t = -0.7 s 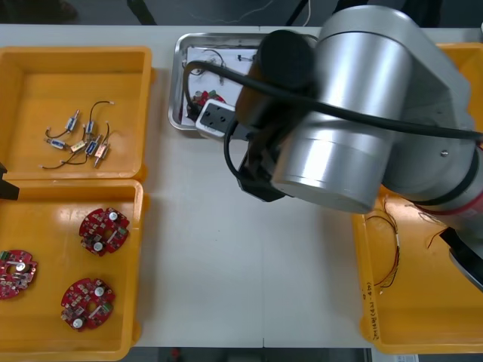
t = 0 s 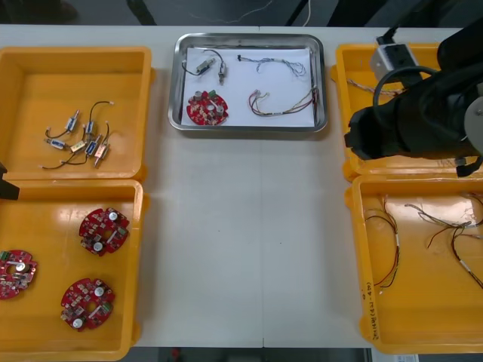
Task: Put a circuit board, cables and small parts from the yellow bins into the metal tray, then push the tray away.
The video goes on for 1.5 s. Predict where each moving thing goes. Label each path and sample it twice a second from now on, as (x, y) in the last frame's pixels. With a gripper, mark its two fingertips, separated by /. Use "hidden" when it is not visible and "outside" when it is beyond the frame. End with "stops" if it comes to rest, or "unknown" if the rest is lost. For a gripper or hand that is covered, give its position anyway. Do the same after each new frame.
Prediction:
robot's right gripper: (350, 142)/(378, 138) (421, 156)/(450, 159) (457, 186)/outside (456, 195)/outside

